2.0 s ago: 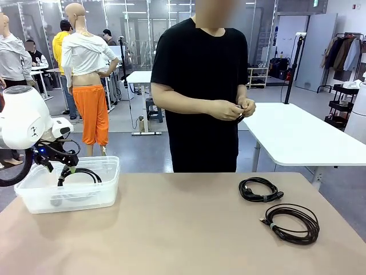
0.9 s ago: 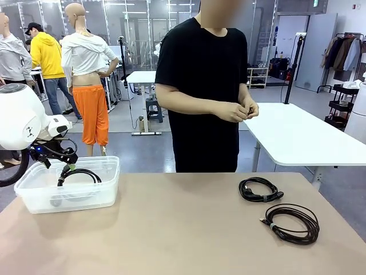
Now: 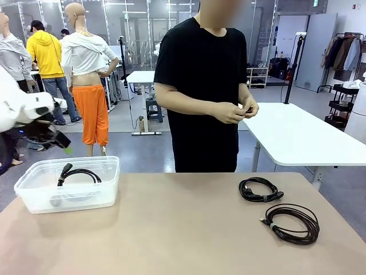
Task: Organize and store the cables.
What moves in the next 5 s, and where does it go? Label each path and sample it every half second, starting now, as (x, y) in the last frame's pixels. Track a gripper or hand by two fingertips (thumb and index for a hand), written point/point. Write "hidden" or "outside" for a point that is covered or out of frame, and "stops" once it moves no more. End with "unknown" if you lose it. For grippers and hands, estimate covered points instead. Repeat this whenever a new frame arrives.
small coiled black USB cable: (238, 113) (238, 114) (238, 114) (238, 115) (236, 116) (233, 116) (229, 123) (202, 148) (170, 192) (162, 208) (161, 210)
hand on the left: (242, 110)/(245, 114) (243, 111)/(245, 115) (243, 112)/(245, 116) (243, 113)/(245, 116) (240, 116)/(242, 121) (237, 116)/(238, 119) (225, 121)/(223, 130) (194, 147)/(188, 152) (165, 187)/(156, 186) (156, 194)/(141, 202) (186, 159)/(183, 162)
hand on the right: (244, 111)/(246, 115) (243, 111)/(246, 115) (242, 112)/(246, 115) (241, 112)/(245, 116) (241, 114)/(244, 119) (238, 115)/(240, 119) (242, 120)/(243, 125) (214, 135)/(215, 149) (225, 150)/(227, 156) (223, 156)/(226, 162) (220, 161)/(224, 167)
robot's left gripper: (68, 152)/(49, 146) (19, 169)/(10, 157) outside stops
robot's right gripper: outside outside outside outside outside outside (303, 160)/(308, 179) (276, 177)/(280, 193) (272, 178)/(276, 195) (272, 178)/(276, 195) (290, 168)/(294, 185)

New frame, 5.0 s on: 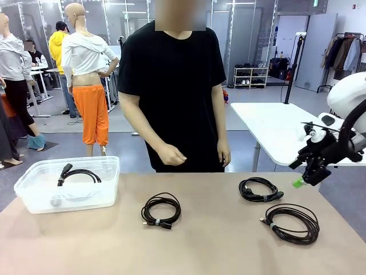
coiled black power cord: (260, 190) (260, 190) (260, 190) (260, 190) (260, 190) (260, 188) (261, 181) (262, 173) (261, 170) (239, 188) (213, 216)
hand on the left: (186, 159)/(183, 162) (148, 172)/(144, 178) (160, 168)/(157, 172) (169, 161)/(167, 165) (162, 158)/(160, 162) (151, 161)/(149, 165) (145, 163)/(142, 167) (138, 165)/(135, 169) (138, 166)/(135, 170) (145, 166)/(142, 170) (148, 167)/(145, 171)
hand on the right: (220, 161)/(224, 167) (222, 160)/(226, 166) (224, 161)/(227, 166) (226, 162)/(228, 167) (221, 162)/(222, 167) (211, 163)/(212, 168) (203, 165)/(204, 169) (195, 167)/(197, 171) (193, 168)/(195, 172) (198, 166)/(199, 170) outside
robot's right gripper: (290, 168)/(294, 185) (283, 172)/(285, 189) (265, 181)/(267, 196) (263, 187)/(266, 201) (263, 192)/(266, 205) (264, 198)/(265, 202) (263, 197)/(264, 200) (263, 187)/(264, 190) (263, 176)/(264, 179) (241, 196)/(241, 199) (213, 227)/(213, 232)

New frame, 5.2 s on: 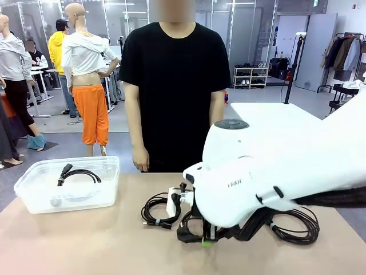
coiled black power cord: (204, 227) (201, 235) (197, 243) stops
robot's left gripper: outside outside outside (16, 181)/(19, 160) (87, 189)/(90, 164) (147, 212)/(147, 184) (152, 219)/(152, 191) (152, 219)/(152, 190) (185, 228)/(183, 199) (207, 251)/(205, 222) (207, 272)/(204, 243)
robot's right gripper: (206, 239)/(206, 245) (197, 249)/(197, 269) (201, 233)/(200, 258) (229, 207)/(233, 230) (289, 185)/(294, 206) (362, 185)/outside outside stops

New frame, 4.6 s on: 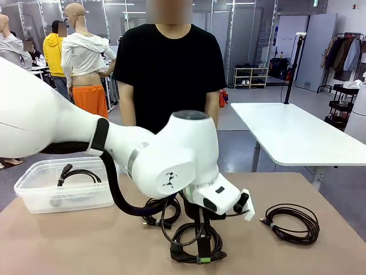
coiled black power cord: (197, 243) (197, 243) (197, 243) (197, 243) (196, 242) (199, 222) (186, 180) (188, 185) (153, 167) (75, 170) (60, 173)
robot's left gripper: (207, 257)/(205, 228) (207, 273)/(204, 244) (203, 274)/(200, 250) (201, 271)/(199, 254) (201, 261)/(200, 256) (204, 239)/(204, 234) (187, 197)/(188, 192) (188, 203)/(189, 198) (154, 182)/(155, 178) (70, 184)/(72, 180) (52, 185)/(54, 181)

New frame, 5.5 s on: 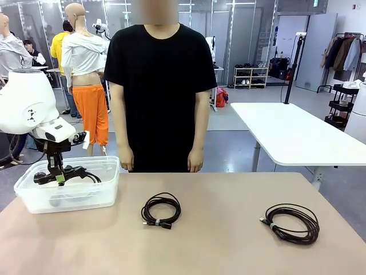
coiled black power cord: (60, 175) (70, 184) stops
hand on the left: (133, 167)/(130, 171) (132, 166)/(129, 171) (134, 168)/(132, 172) (139, 169)/(136, 173) (143, 168)/(140, 172) (145, 168)/(142, 172) (144, 168)/(141, 172) (142, 168)/(139, 172) stops
hand on the right: (188, 168)/(191, 172) (187, 168)/(190, 172) (190, 168)/(193, 172) (196, 168)/(198, 172) (198, 167)/(201, 172) (198, 166)/(200, 171) (198, 166)/(199, 171) (196, 167)/(198, 171) stops
robot's left gripper: (59, 182)/(61, 169) (57, 183)/(60, 167) (55, 183)/(58, 167) (57, 182)/(59, 166) (57, 182)/(59, 166) (58, 171)/(58, 155) (48, 169)/(44, 156) (44, 177)/(40, 165) (62, 174)/(59, 157) (123, 191)/(127, 162) (161, 200)/(170, 173)

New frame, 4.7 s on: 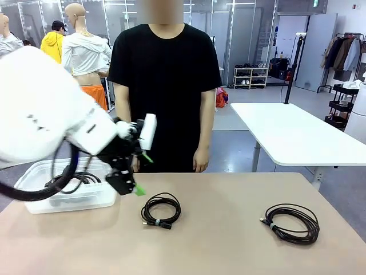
small coiled black USB cable: (161, 210) (161, 210) (161, 210) (161, 210) (161, 210) (161, 210) (161, 210) (161, 211) (157, 206) (149, 175) (121, 169)
hand on the left: (139, 168)/(136, 172) (140, 168)/(137, 172) outside outside outside outside outside outside outside (132, 166)/(129, 170) (137, 166)/(134, 171)
robot's left gripper: (144, 192)/(151, 163) (162, 204)/(170, 178) (162, 209)/(169, 183) (159, 215)/(167, 189) (158, 222)/(164, 199) (159, 228)/(165, 206) (157, 227)/(159, 220) (158, 223)/(158, 223) (156, 222)/(157, 218) (147, 192)/(148, 188) (113, 172)/(115, 168)

